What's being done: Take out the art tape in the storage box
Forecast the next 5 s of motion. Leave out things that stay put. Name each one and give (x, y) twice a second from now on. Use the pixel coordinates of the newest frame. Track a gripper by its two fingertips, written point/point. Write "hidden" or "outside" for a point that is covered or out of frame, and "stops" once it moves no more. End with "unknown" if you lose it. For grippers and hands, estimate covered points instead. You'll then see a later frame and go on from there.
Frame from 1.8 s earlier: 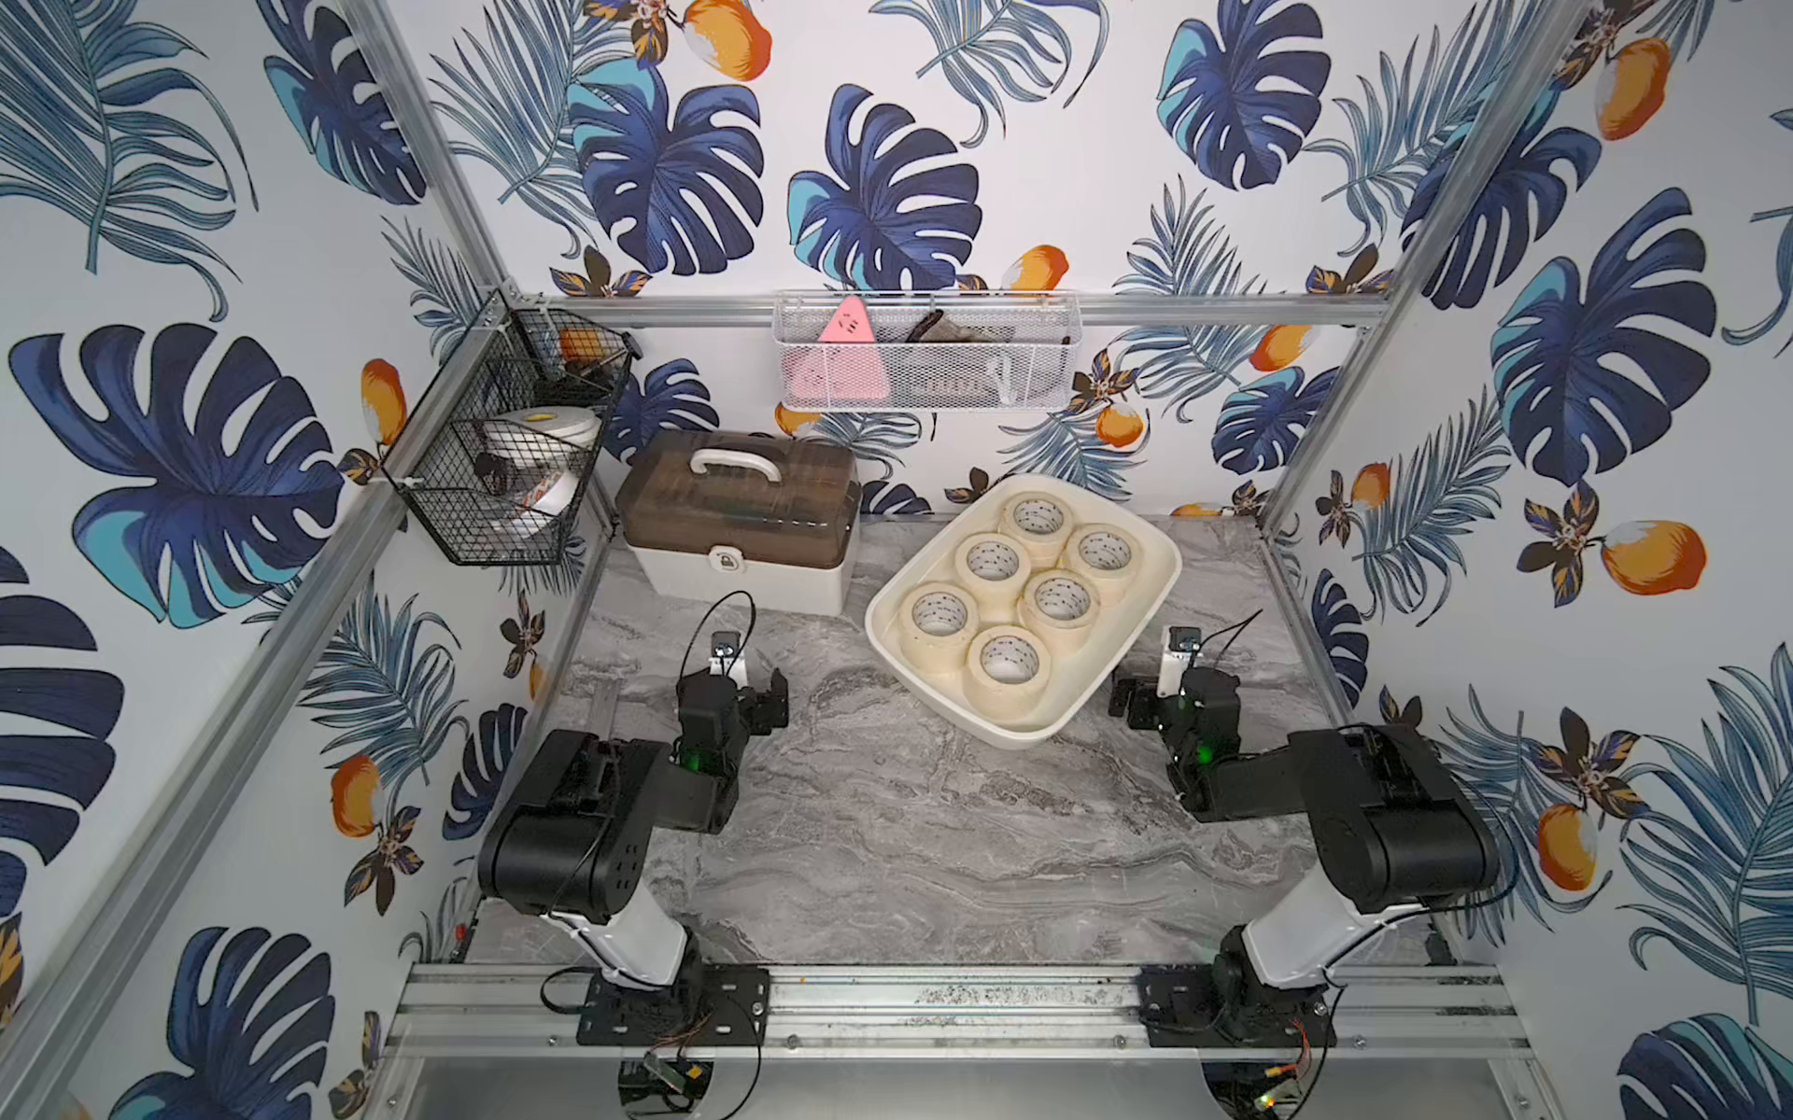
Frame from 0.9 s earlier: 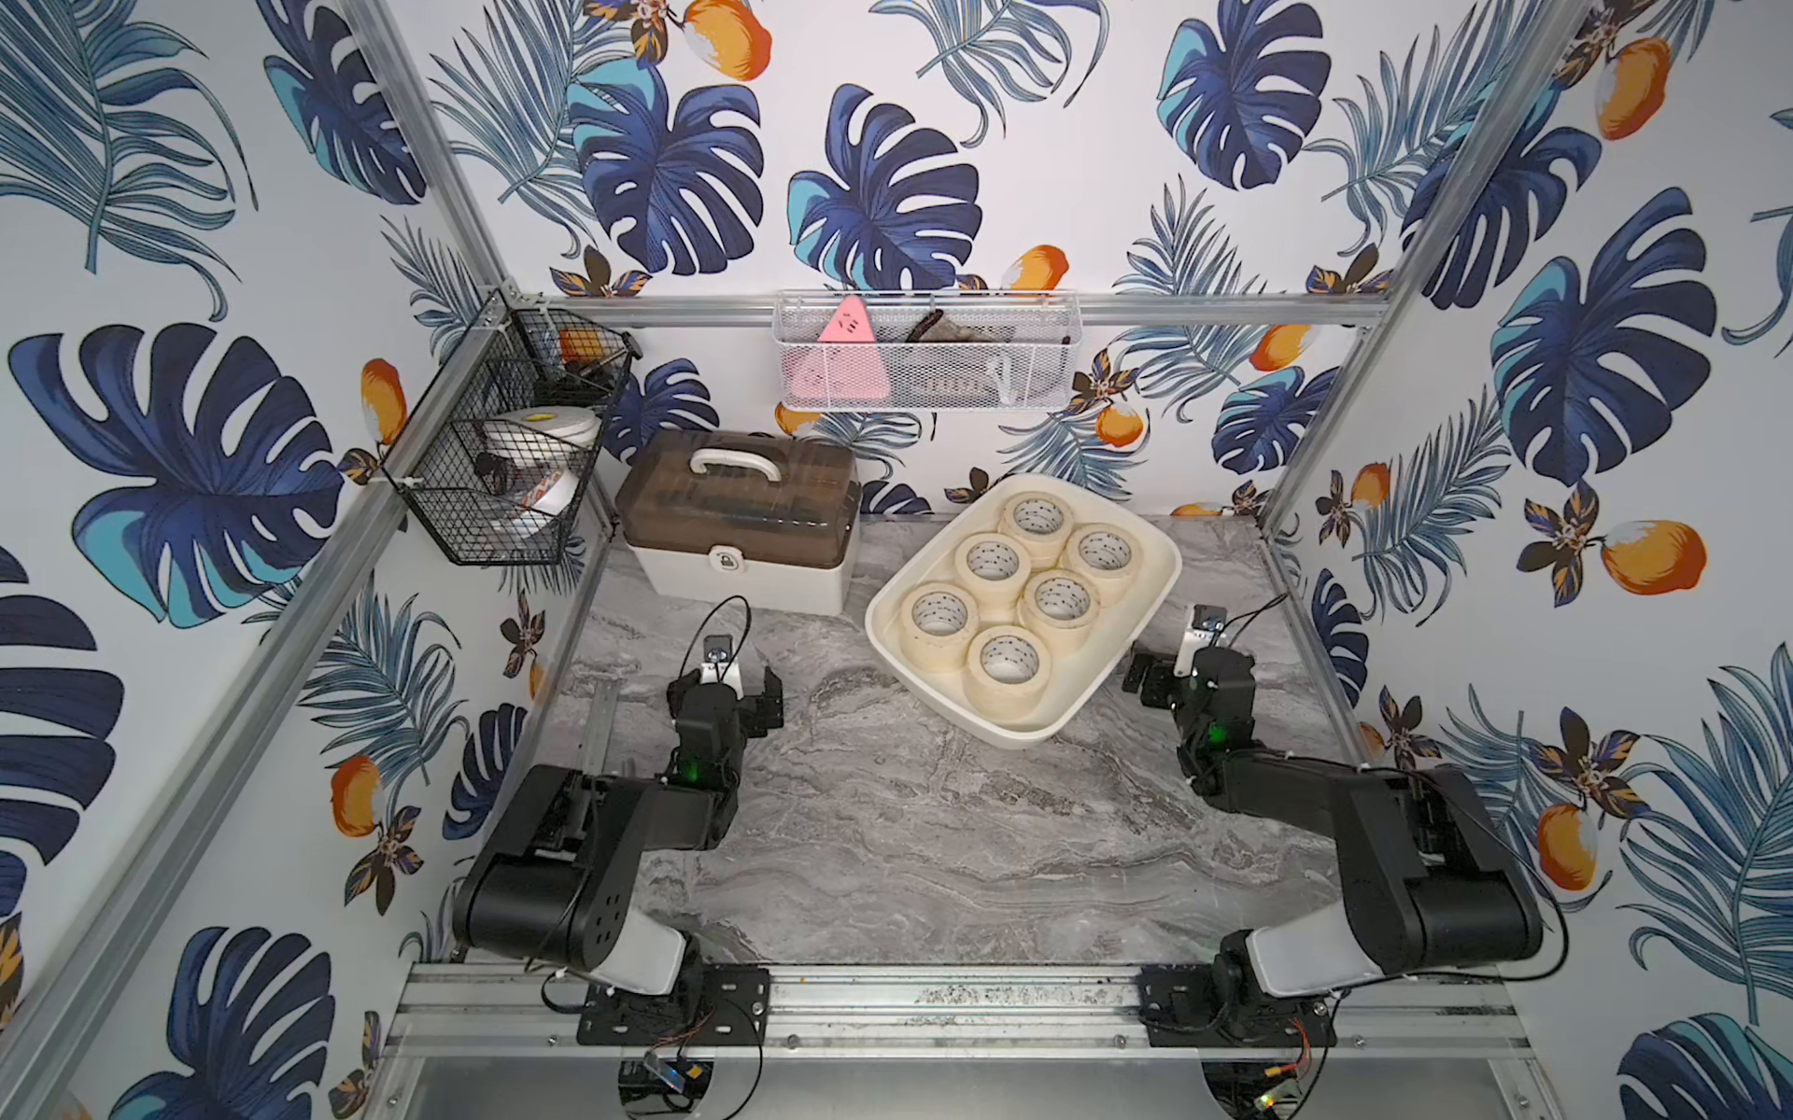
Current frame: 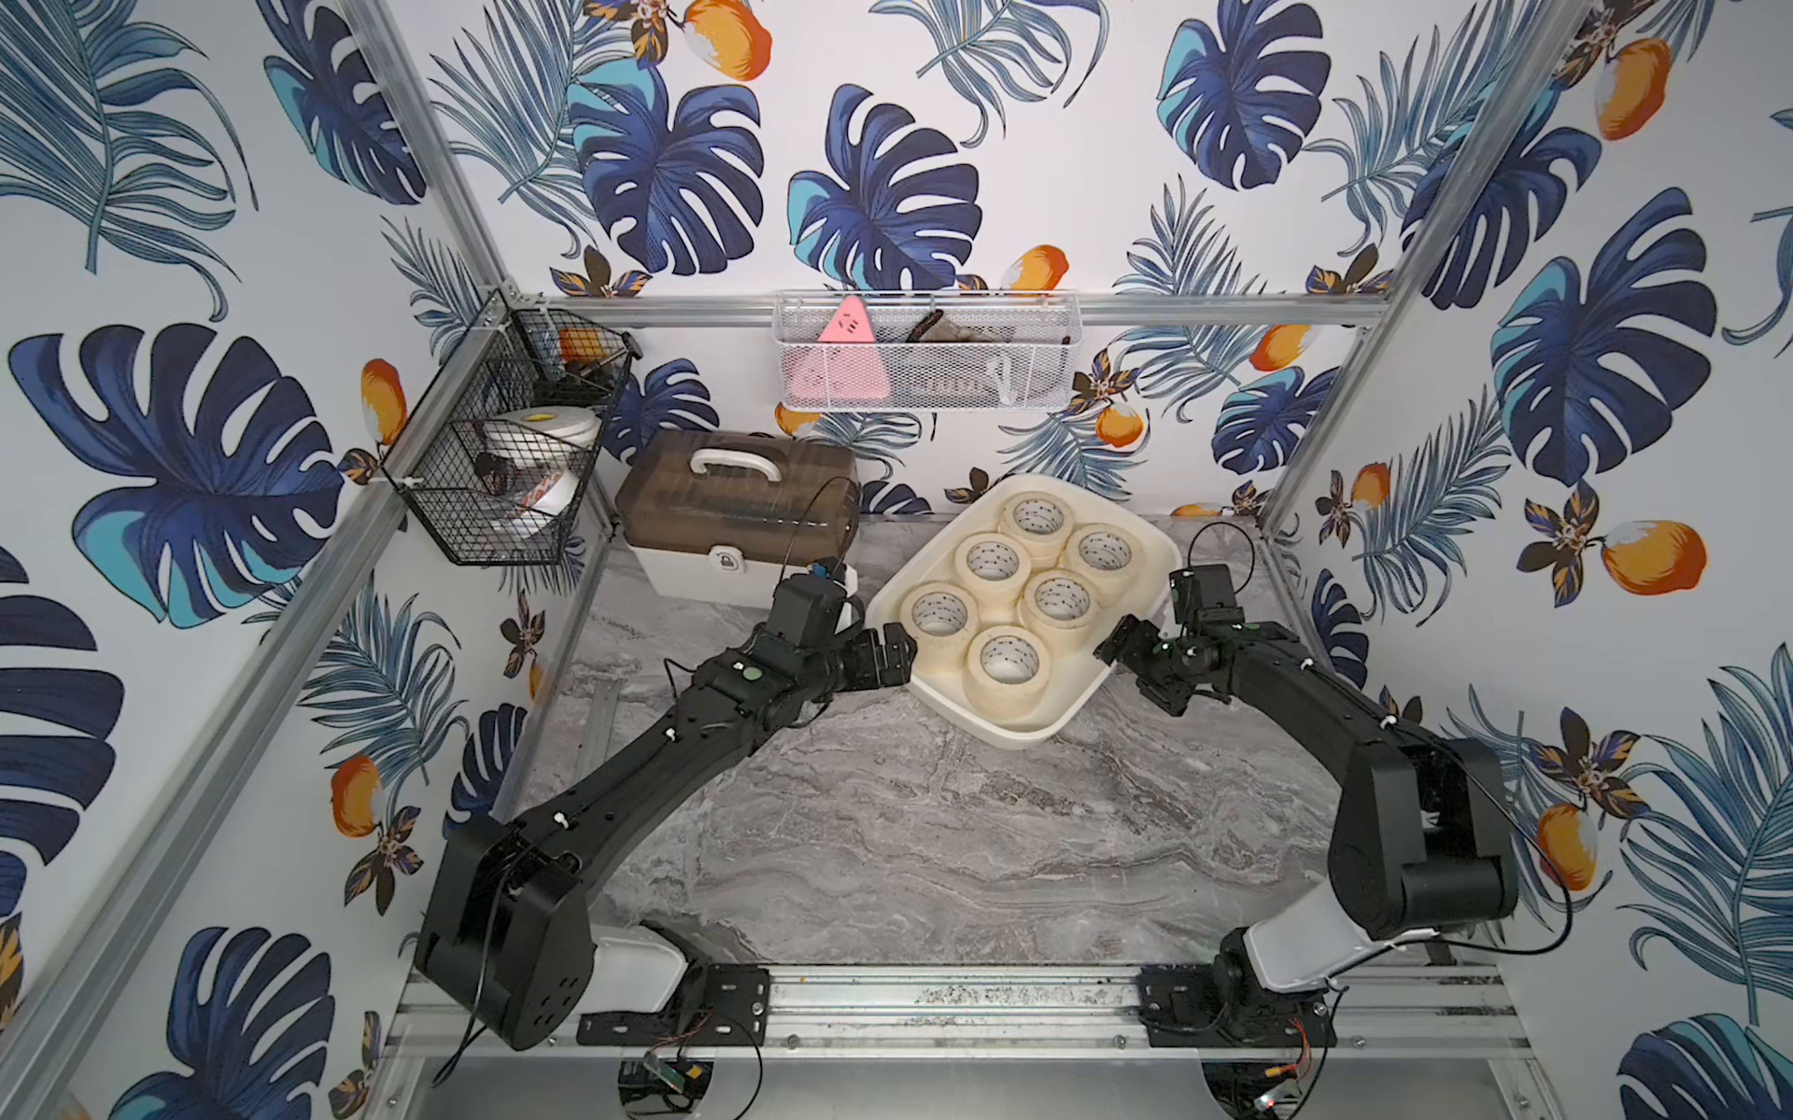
white plastic storage tray: (1023, 608) (1023, 608) (1015, 632) (1004, 660) (980, 699) (972, 728) stops
cream masking tape roll: (1037, 518) (1037, 518) (1019, 537) (996, 558) (946, 593) (919, 619) stops
cream masking tape roll: (1104, 554) (1104, 554) (1091, 565) (1072, 578) (1027, 602) (1004, 622) stops
cream masking tape roll: (989, 563) (989, 563) (981, 588) (968, 617) (932, 662) (914, 695) stops
cream masking tape roll: (1059, 602) (1059, 602) (1056, 621) (1047, 642) (1017, 673) (1002, 699) stops
cream masking tape roll: (936, 616) (936, 616) (937, 652) (934, 692) (913, 751) (906, 791) stops
cream masking tape roll: (1009, 664) (1009, 664) (1016, 692) (1020, 723) (1008, 767) (1008, 798) stops
robot's left gripper: (853, 654)/(916, 648) (856, 677)/(922, 676) (848, 674)/(915, 676) (850, 686)/(911, 688) (846, 701)/(903, 704) (831, 714)/(884, 717) (832, 712)/(886, 713) (822, 684)/(885, 684) stops
robot's right gripper: (1095, 652)/(1138, 688) (1072, 656)/(1103, 676) (1094, 676)/(1101, 680) (1109, 718)/(1115, 721) (1087, 740)/(1093, 741) (1085, 759)/(1092, 759) (1077, 744)/(1115, 749) (1027, 667)/(1067, 683) (943, 646)/(982, 665) (929, 636)/(964, 656) (942, 638)/(960, 648)

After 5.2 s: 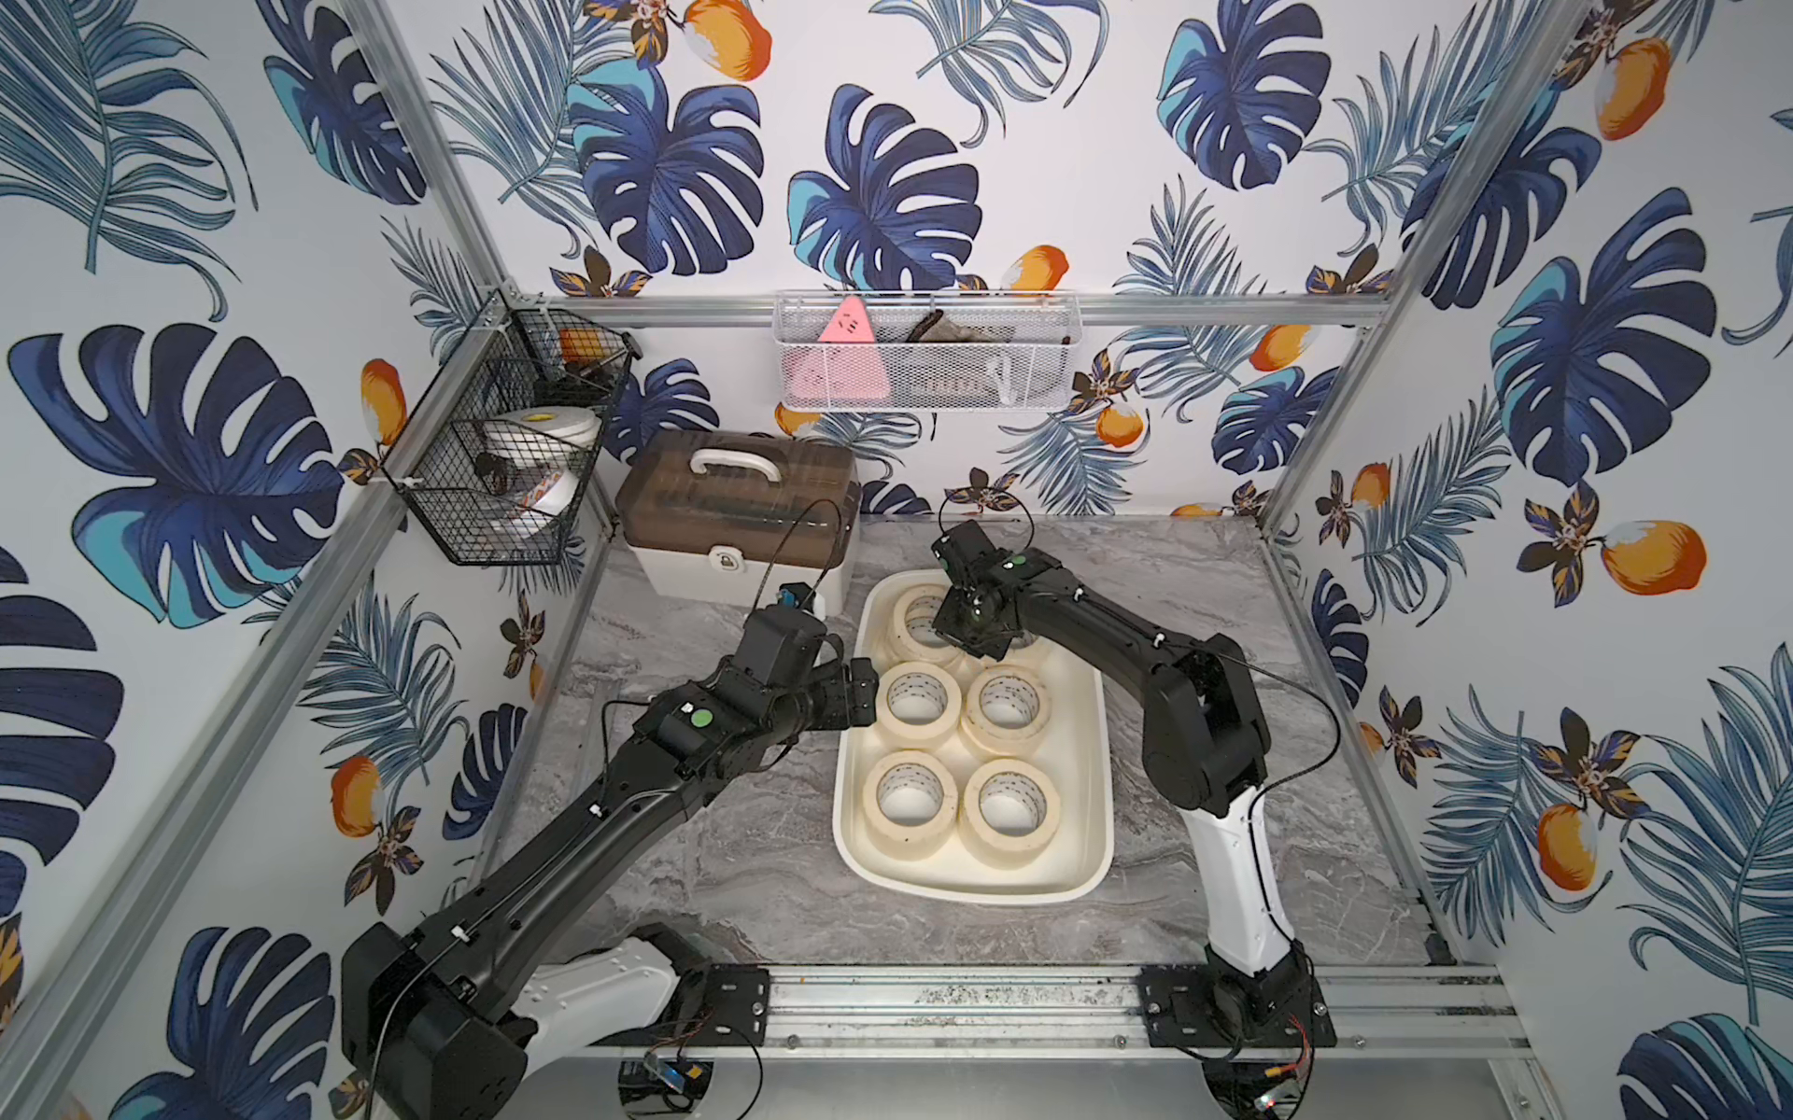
cream masking tape roll: (927, 622) (930, 610) (910, 641) (906, 662) (903, 664) (884, 639) (799, 655) (792, 674) (804, 676) (815, 673) (821, 672)
robot's left gripper: (811, 683)/(878, 681) (813, 681)/(879, 680) (840, 658)/(894, 662) (847, 659)/(888, 662) (866, 659)/(876, 660) (849, 639)/(863, 639) (737, 661)/(750, 654) (755, 686)/(766, 679) (775, 690)/(787, 685) (783, 686)/(799, 679) (763, 674)/(810, 656)
robot's right gripper: (954, 637)/(962, 641) (957, 623)/(968, 627) (944, 645)/(956, 646) (934, 667)/(946, 667) (935, 668)/(948, 668) (939, 657)/(981, 658) (997, 667)/(1041, 672) (1014, 685)/(1058, 693) (1020, 690)/(1065, 699) stops

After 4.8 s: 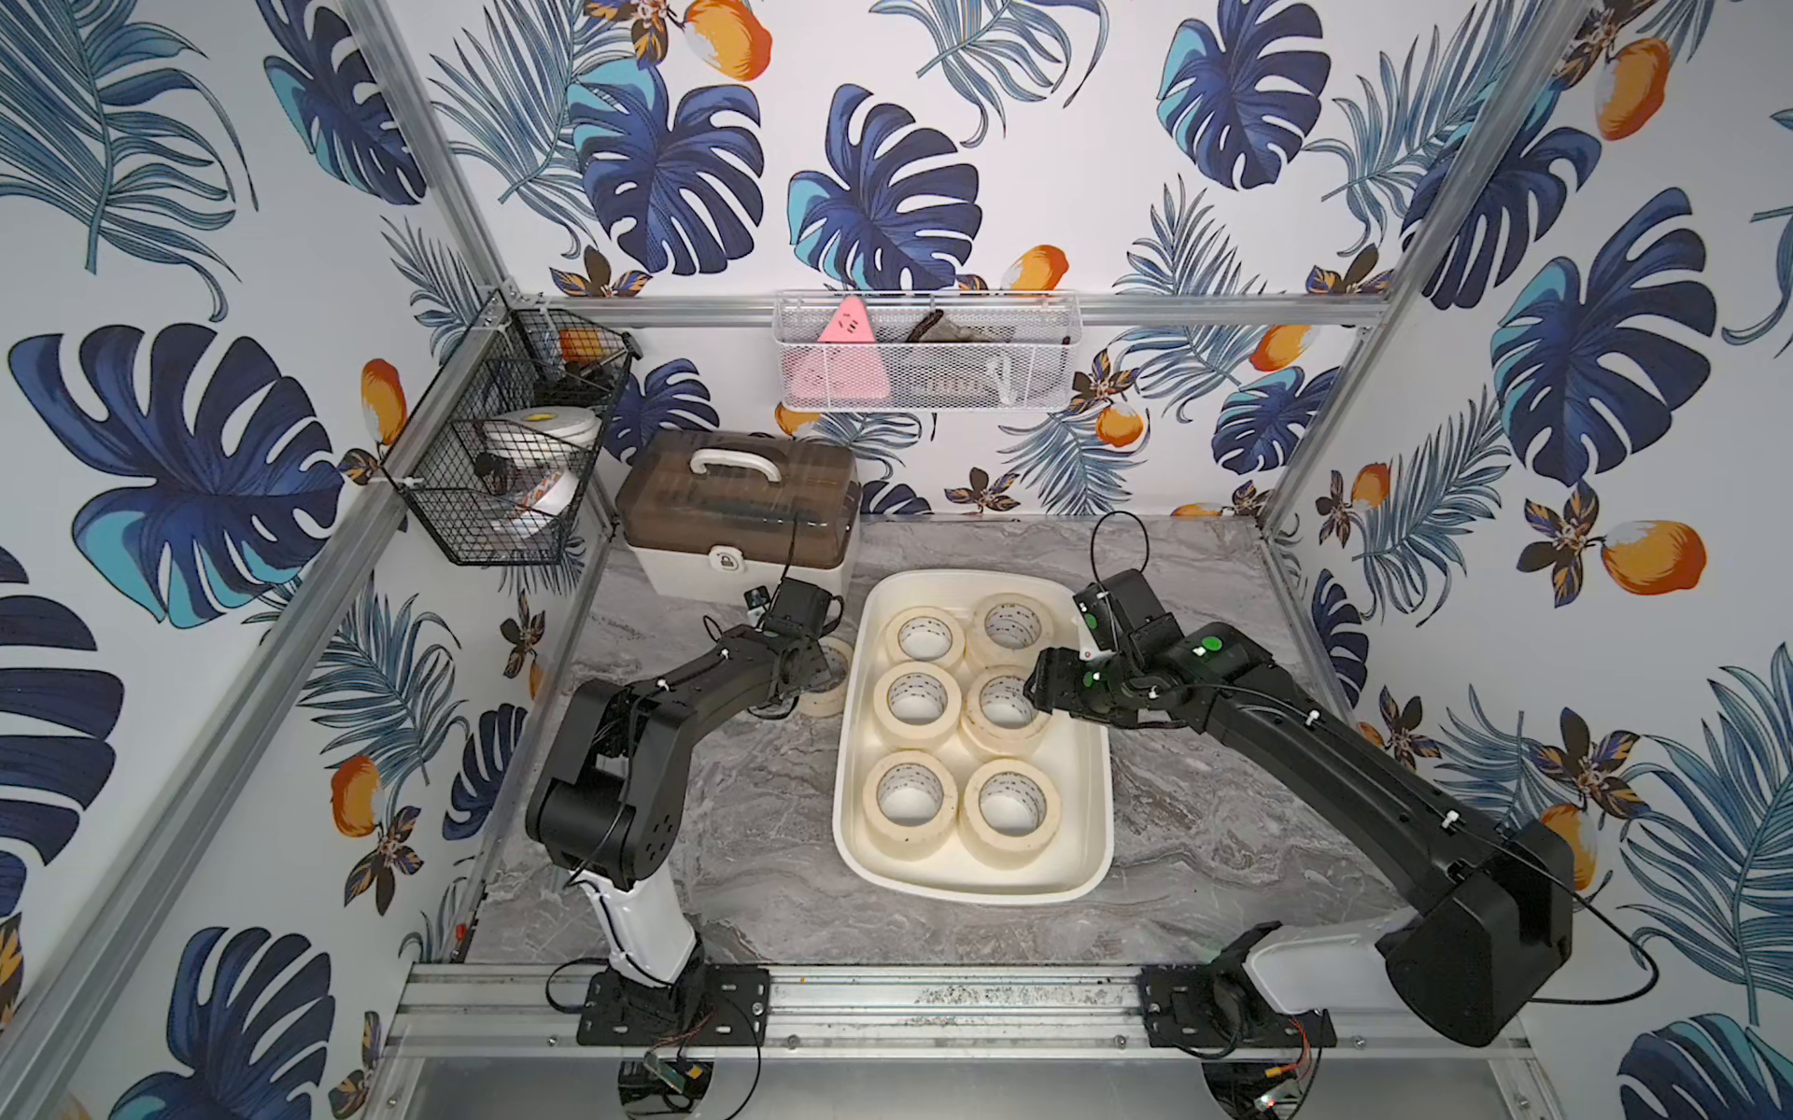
cream masking tape roll: (1009, 627) (1009, 627) (1009, 627) (1009, 627) (1012, 624) (994, 626) (937, 642) (880, 659) (837, 666) (815, 659) (792, 651)
robot's left gripper: (771, 682)/(809, 666) (752, 665)/(818, 642) (753, 661)/(821, 638) (753, 671)/(821, 649) (758, 676)/(822, 656) (759, 667)/(821, 650) (786, 645)/(848, 636) (791, 639)/(850, 638) (803, 652)/(833, 653) (810, 662)/(825, 663) (777, 646)/(793, 644)
robot's right gripper: (1027, 690)/(1072, 701) (1030, 652)/(1075, 667) (1023, 627)/(1064, 644) (1025, 630)/(1061, 645) (1035, 636)/(1053, 643) (1042, 615)/(1053, 619) (981, 618)/(994, 619) (892, 648)/(906, 647) (878, 661)/(891, 658) (875, 665)/(908, 659) (898, 662)/(947, 654)

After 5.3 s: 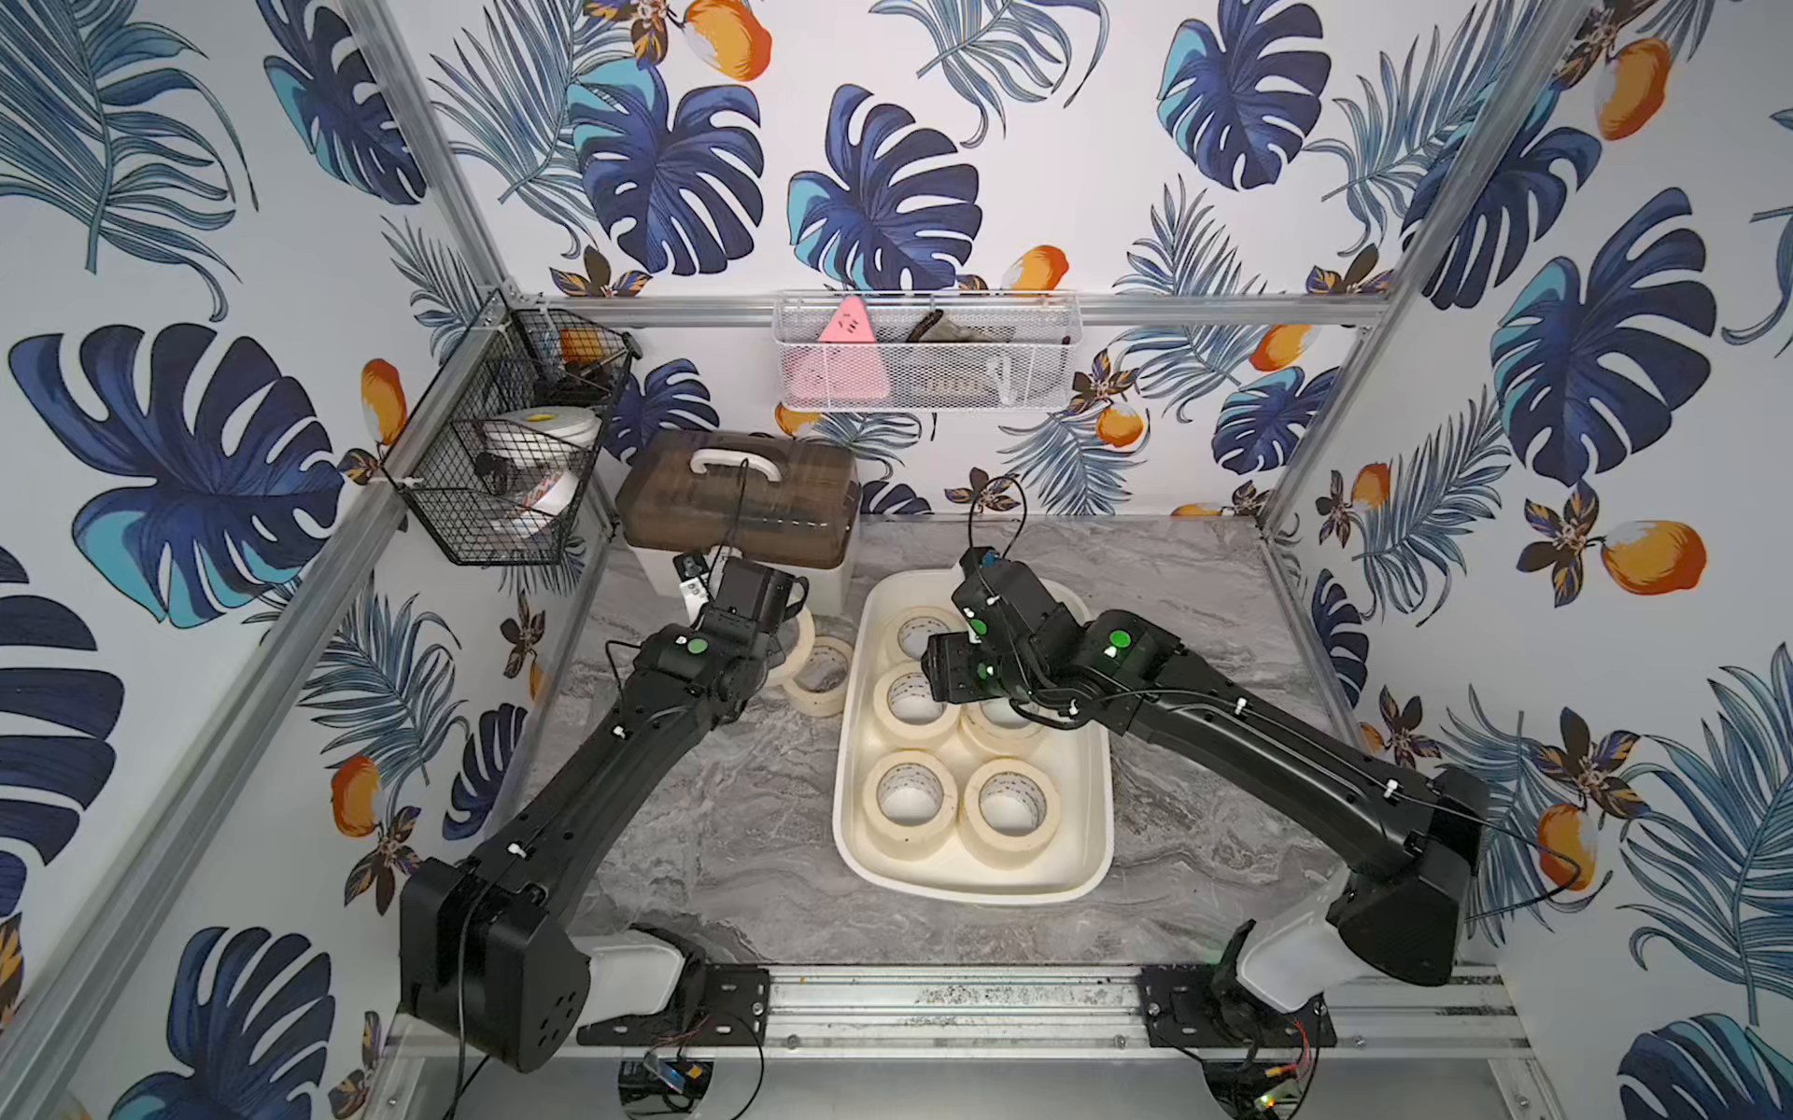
cream masking tape roll: (779, 647) (768, 656) (757, 665) (748, 671) (748, 668) (748, 665) (748, 664) (748, 664) hidden hidden (748, 664)
cream masking tape roll: (916, 700) (916, 700) (916, 700) (916, 700) (916, 700) (916, 700) (916, 700) (916, 700) (915, 696) (904, 685) (888, 675)
robot's left gripper: (720, 646)/(736, 639) (682, 672)/(695, 663) (699, 686)/(711, 678) (706, 686)/(717, 678) (712, 678)/(723, 671) (702, 669)/(725, 652) (729, 649)/(769, 626) (771, 649)/(825, 631) (770, 664)/(823, 651) (777, 659)/(832, 649) (805, 656)/(862, 652)
robot's right gripper: (924, 662)/(973, 657) (951, 659)/(999, 657) (956, 654)/(1004, 654) (969, 654)/(1016, 655) (977, 651)/(1025, 653) (981, 656)/(1029, 659) (941, 675)/(984, 672) (921, 686)/(961, 676) (933, 685)/(951, 680) (946, 671)/(959, 668) (912, 663)/(927, 660)

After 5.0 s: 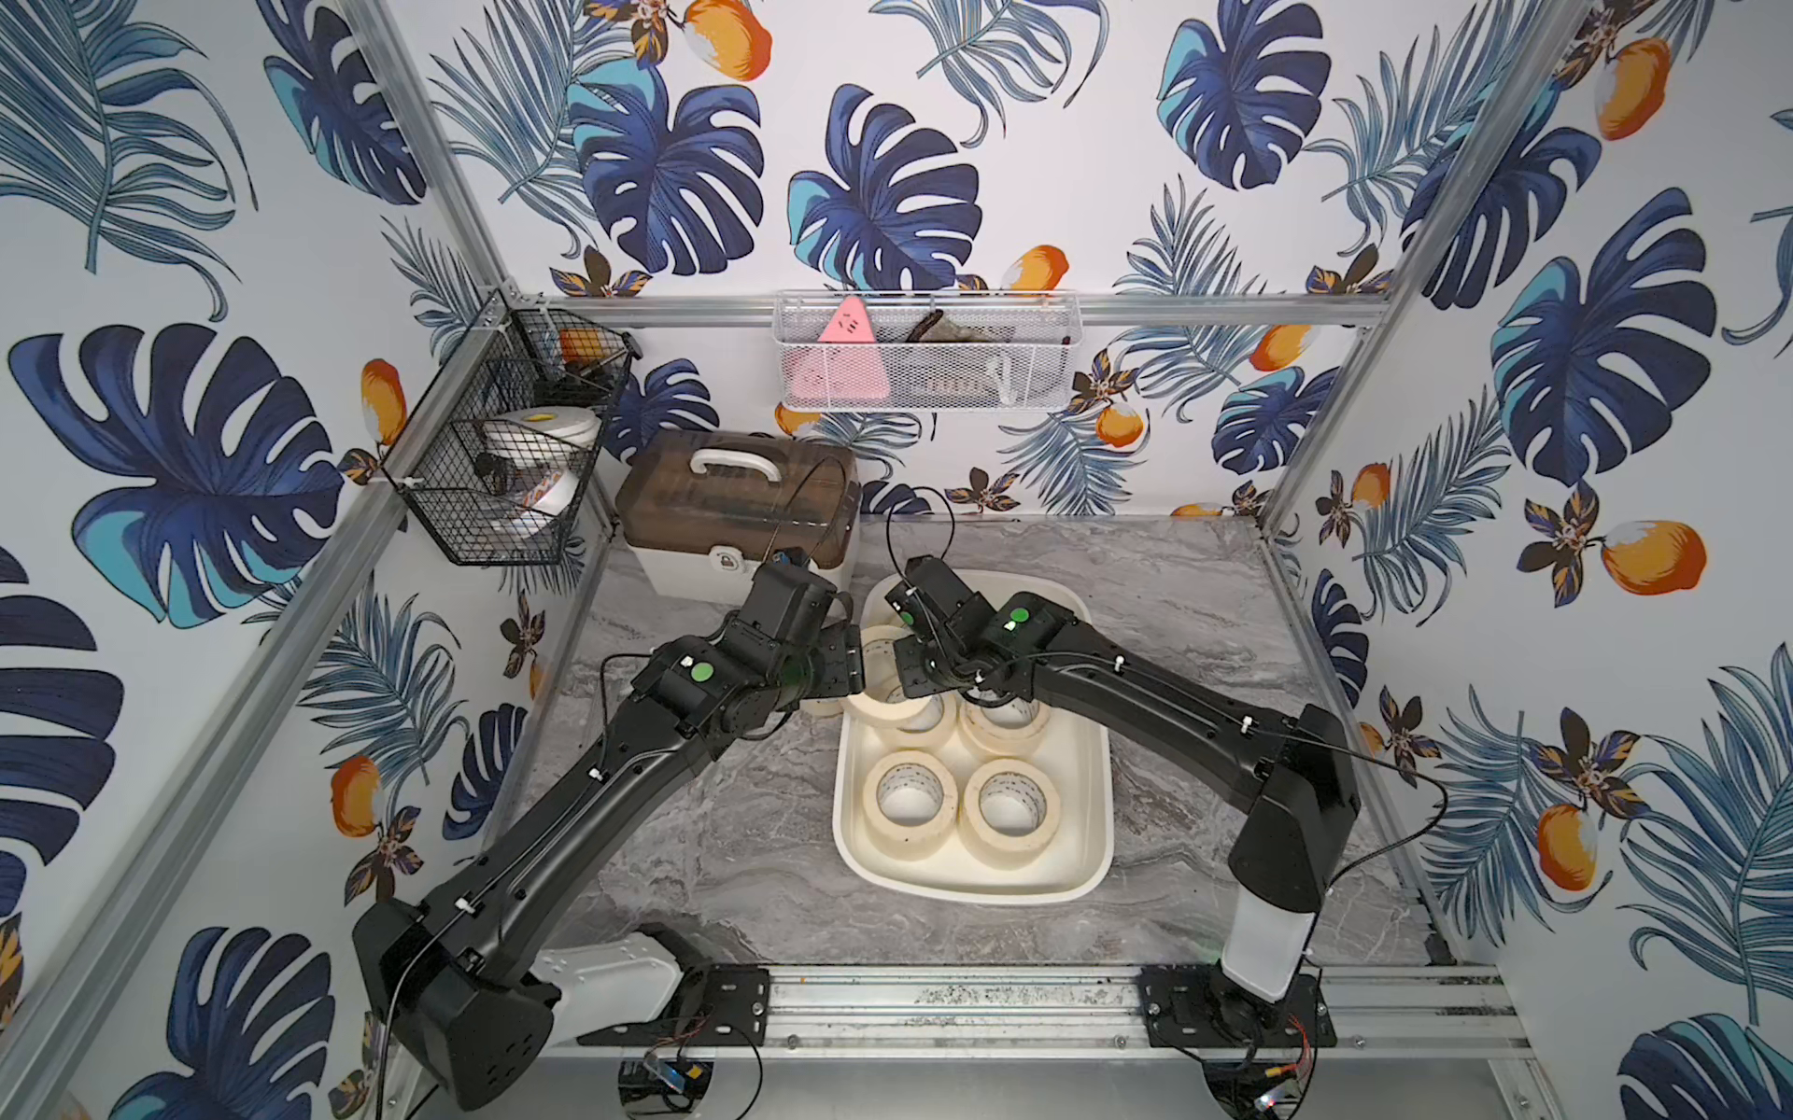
cream masking tape roll: (888, 675) (871, 678) (860, 680) (812, 706) (795, 733) (805, 750) stops
robot's left gripper: (805, 656)/(862, 652) (828, 667)/(850, 666) (818, 678)/(835, 676) (750, 711)/(765, 705) (748, 763)/(763, 757) (771, 765)/(786, 760) (775, 758)/(793, 752) (757, 739)/(804, 724) (767, 718)/(833, 704) stops
robot's right gripper: (912, 663)/(927, 660) (899, 665)/(917, 660) (895, 673)/(941, 661) (946, 672)/(994, 663) (992, 666)/(1039, 664) (1006, 664)/(1053, 664) (1009, 669)/(1057, 669) (1016, 688)/(1066, 691) (1034, 716)/(1086, 725) (1025, 716)/(1066, 725) (1032, 695)/(1043, 696)

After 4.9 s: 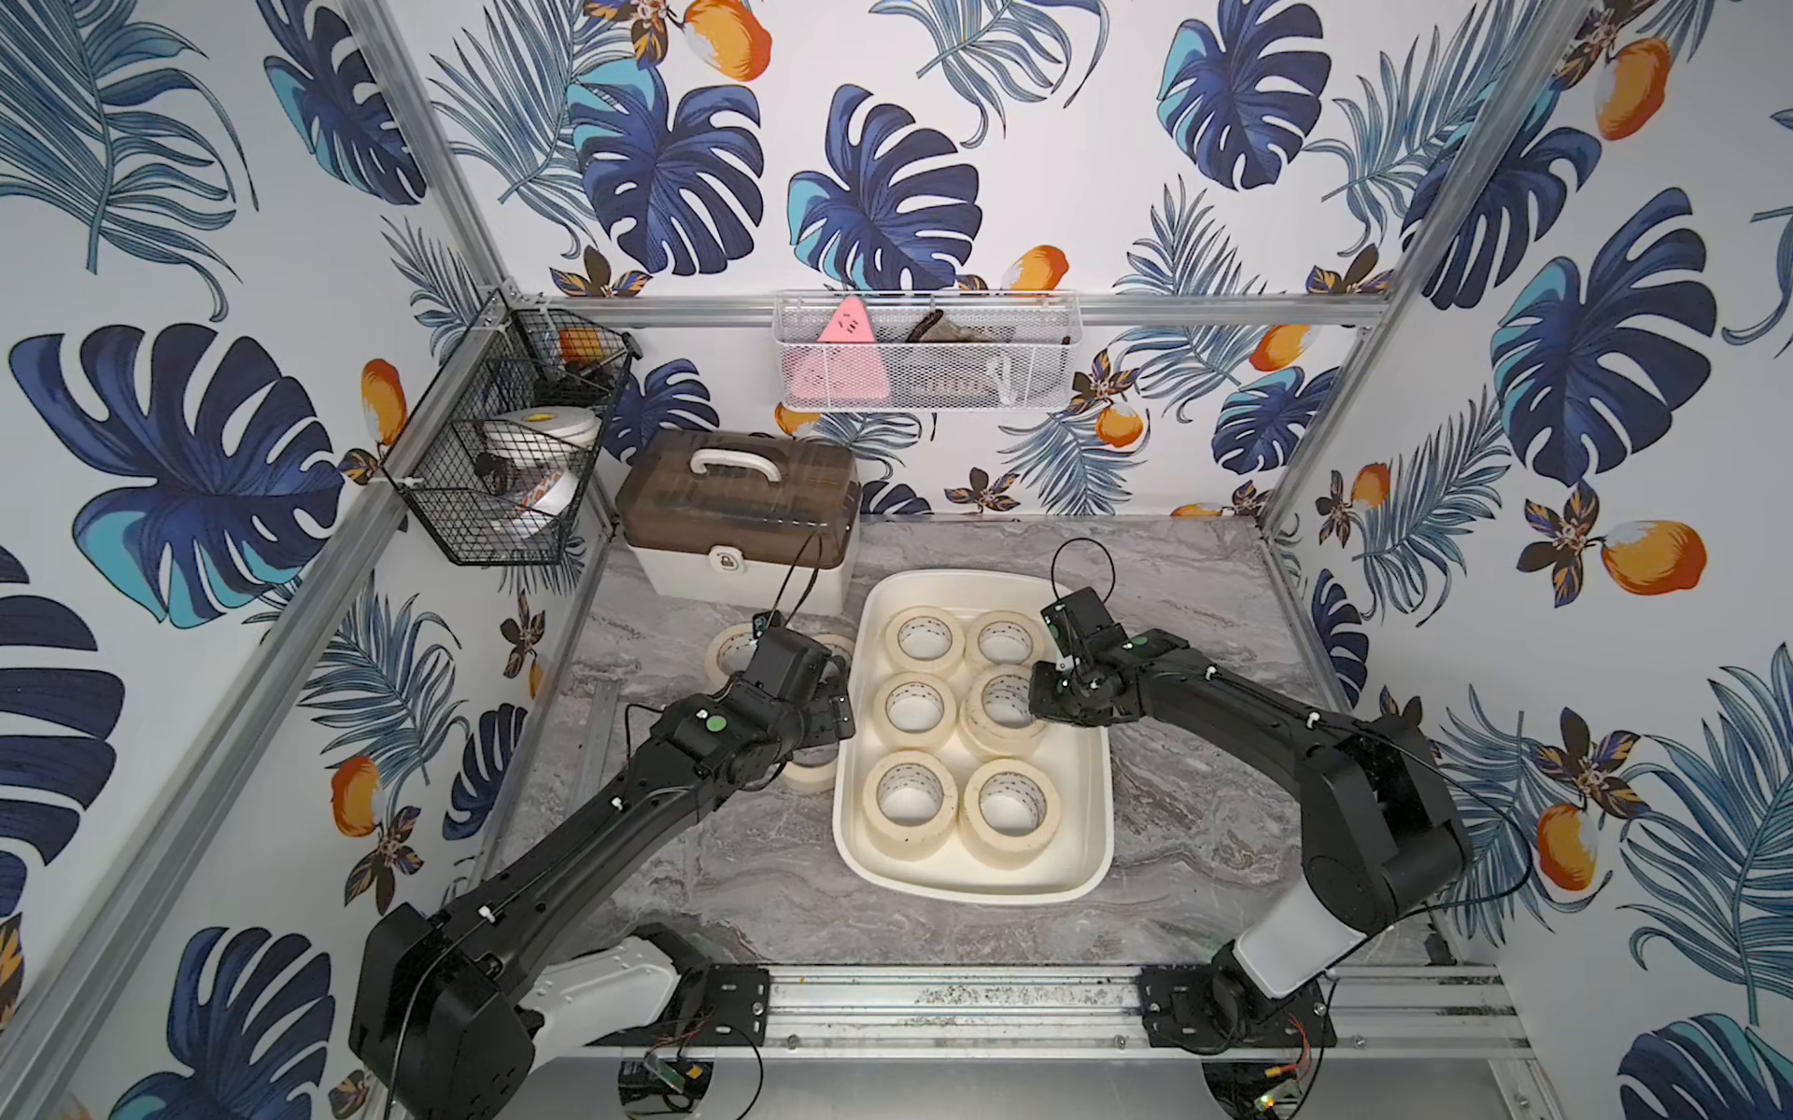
cream masking tape roll: (1006, 706) (947, 684) (889, 693) (867, 697) (838, 697) (759, 700) (729, 736) stops
robot's left gripper: (778, 713)/(844, 701) (788, 689)/(854, 684) (798, 689)/(856, 691) (823, 698)/(833, 698) (807, 688)/(818, 687) (711, 705)/(722, 698) (685, 760)/(695, 752) (699, 760)/(708, 753) (697, 756)/(729, 733) (695, 714)/(748, 676) (722, 693)/(782, 664)
robot's right gripper: (1035, 704)/(1048, 707) (972, 676)/(985, 675) (905, 688)/(918, 685) (890, 695)/(914, 689) (901, 692)/(945, 684) (959, 683)/(1004, 680) (984, 694)/(1028, 693) (978, 707)/(1021, 706) (963, 713)/(1006, 711) (946, 722)/(988, 716) (903, 761)/(945, 746)

